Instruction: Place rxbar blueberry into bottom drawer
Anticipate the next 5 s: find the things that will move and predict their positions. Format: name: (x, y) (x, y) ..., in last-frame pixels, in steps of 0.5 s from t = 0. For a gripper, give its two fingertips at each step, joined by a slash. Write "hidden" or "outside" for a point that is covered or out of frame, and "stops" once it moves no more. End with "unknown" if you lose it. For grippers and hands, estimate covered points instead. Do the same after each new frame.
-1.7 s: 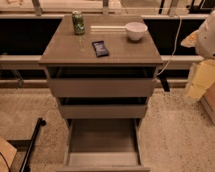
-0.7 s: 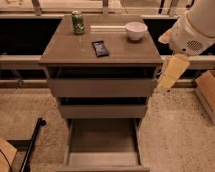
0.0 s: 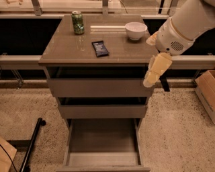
robot gripper with yellow fingers: (146, 85)/(147, 42) (139, 85)/(145, 44) (124, 73)/(138, 38) (118, 62)/(133, 33) (115, 58)/(131, 31) (110, 56)/(127, 32) (101, 54)/(119, 33) (94, 53)/(113, 35) (93, 54)/(112, 37) (92, 55)/(110, 39) (94, 53)/(106, 42)

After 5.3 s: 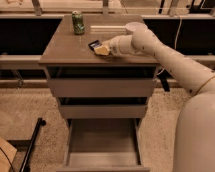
dark blue rxbar blueberry: (98, 48) (98, 48) (99, 48) (102, 46) (106, 43) (106, 56) stops
robot gripper with yellow fingers: (95, 50)/(102, 43) (97, 47)/(100, 42) (99, 44)/(99, 42) (101, 42)/(100, 39) (103, 38)/(103, 35) (102, 35)/(103, 32) (102, 34)/(102, 32) (99, 37)/(103, 30) (94, 44)/(106, 26) (93, 53)/(109, 30) (92, 61)/(111, 33)

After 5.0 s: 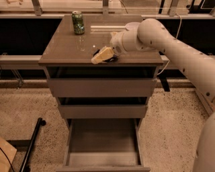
dark blue rxbar blueberry: (106, 56) (106, 56) (104, 56) (103, 55) (102, 50) (100, 40) (99, 40) (105, 57) (107, 65) (106, 74) (99, 85)
robot gripper with yellow fingers: (92, 61)/(111, 33) (95, 67)/(110, 42) (96, 66)/(106, 49) (97, 61)/(103, 50) (96, 55)/(102, 46) (93, 45)/(99, 34) (92, 45)/(97, 33) (99, 61)/(103, 50) (101, 70)/(104, 58) (101, 79)/(103, 67) (95, 89)/(97, 78)

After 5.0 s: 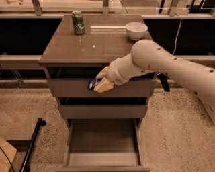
dark blue rxbar blueberry: (99, 85) (100, 98) (103, 103) (104, 106) (106, 116) (106, 124) (104, 127) (103, 131) (102, 133) (100, 135) (97, 138)
robot gripper with yellow fingers: (95, 89)/(97, 78) (96, 103)/(97, 91) (98, 108)/(100, 97) (99, 110)/(101, 99) (101, 120)/(104, 109) (102, 128)/(104, 118) (100, 130)/(102, 121) (99, 134)/(103, 125) (98, 137)/(102, 128) (96, 139)/(100, 130) (94, 141)/(97, 133)

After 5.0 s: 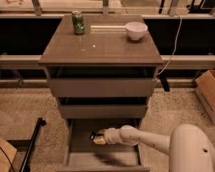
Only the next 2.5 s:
dark blue rxbar blueberry: (97, 138) (96, 141) (95, 142) (95, 145) (96, 150) (97, 153)
robot gripper with yellow fingers: (94, 141)/(97, 133) (92, 144)/(96, 136) (92, 145)/(96, 137) (92, 148)/(96, 141) (92, 154)/(97, 143) (91, 158)/(98, 144)

